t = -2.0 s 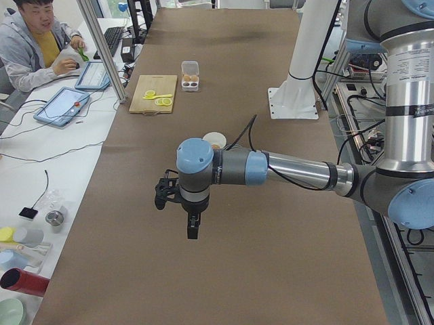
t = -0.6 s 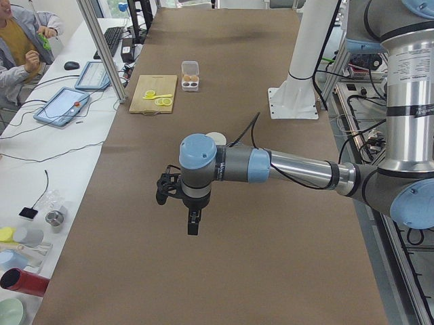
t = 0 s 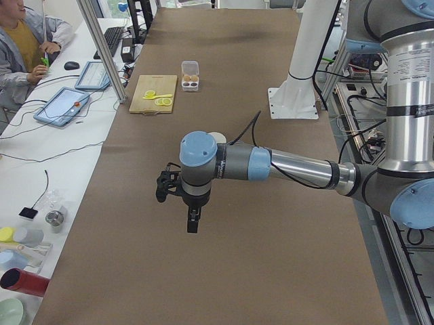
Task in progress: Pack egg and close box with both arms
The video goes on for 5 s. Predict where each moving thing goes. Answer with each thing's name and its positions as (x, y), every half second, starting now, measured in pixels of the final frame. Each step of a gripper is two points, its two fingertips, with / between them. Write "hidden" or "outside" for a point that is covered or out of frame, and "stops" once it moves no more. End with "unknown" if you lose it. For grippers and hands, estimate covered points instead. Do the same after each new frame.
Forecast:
robot's left gripper: (193, 229)/(197, 204) (192, 225)/(196, 201) (191, 209)/(194, 186) (195, 156)/(196, 138) (206, 140)/(205, 126) (211, 144)/(212, 136) (211, 147)/(212, 139) (211, 148)/(212, 140) (212, 149)/(213, 141) stops

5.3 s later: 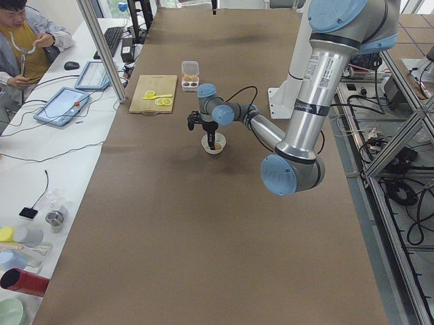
brown egg: (217, 146) (212, 121) (203, 103) (194, 88) (194, 79) (193, 79) (193, 83) stops
robot's left gripper: (213, 148)/(213, 143) (210, 126)/(211, 120) (194, 98)/(197, 91) (188, 91)/(192, 85) (192, 80)/(196, 76) (191, 76)/(195, 72) (192, 79)/(196, 76) (191, 78)/(195, 74) stops

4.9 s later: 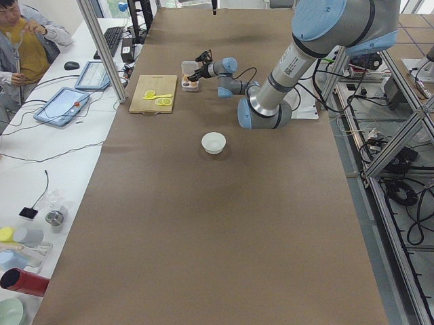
robot's left gripper: (189, 78)/(194, 73) (182, 75)/(190, 65) (176, 90)/(182, 79) (169, 115)/(174, 101) (173, 146)/(175, 136) (174, 173)/(178, 157) (172, 188)/(178, 167) (173, 190)/(178, 169) (172, 191)/(177, 169) (172, 195)/(179, 173) (185, 211)/(190, 188)
robot's right gripper: (215, 15)/(215, 11) (215, 15)/(214, 11) (211, 16)/(210, 12) (202, 23)/(201, 17) (198, 44)/(198, 39) (196, 57)/(196, 55) (193, 65)/(193, 65) (191, 69)/(191, 69) (190, 55)/(190, 55) (190, 31)/(190, 29) (201, 15)/(201, 10)

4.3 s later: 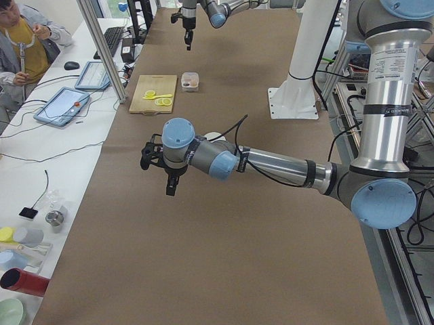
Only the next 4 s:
robot's left gripper: (171, 192)/(177, 170) (180, 206)/(186, 183) (192, 219)/(196, 195) (203, 230)/(205, 205) (213, 241)/(213, 216) (217, 244)/(216, 218) (220, 243)/(218, 218) (218, 243)/(216, 217) (214, 241)/(213, 216)
robot's right gripper: (188, 39)/(189, 38) (196, 20)/(197, 15) (207, 10)/(207, 4) (210, 9)/(210, 4) stops

